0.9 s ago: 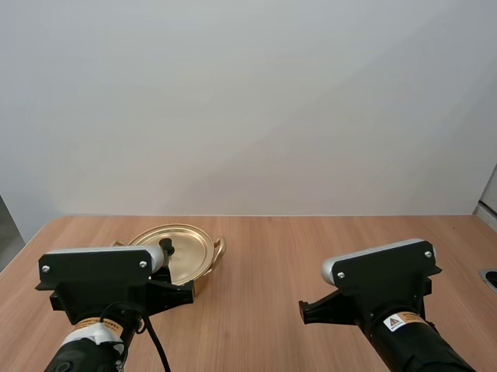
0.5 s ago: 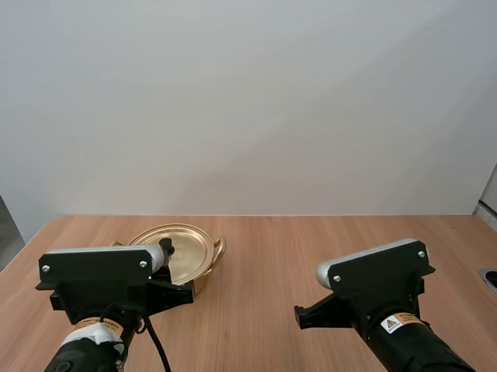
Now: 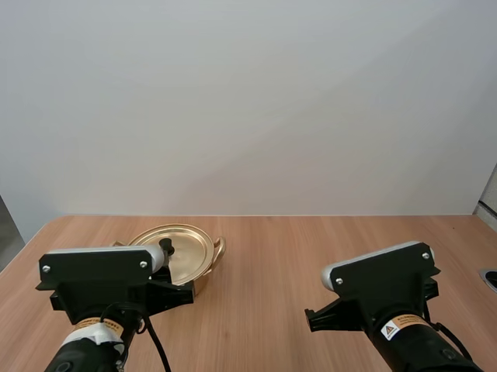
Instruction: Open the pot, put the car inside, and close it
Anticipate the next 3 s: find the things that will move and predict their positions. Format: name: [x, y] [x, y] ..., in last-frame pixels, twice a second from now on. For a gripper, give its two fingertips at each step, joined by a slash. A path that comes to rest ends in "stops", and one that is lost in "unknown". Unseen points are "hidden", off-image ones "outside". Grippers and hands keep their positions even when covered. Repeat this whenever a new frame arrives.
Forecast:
robot's left gripper: [124, 262]/[165, 259] [124, 262]/[165, 259] [124, 262]/[165, 259] [127, 265]/[164, 263] [145, 263]/[145, 263] stops

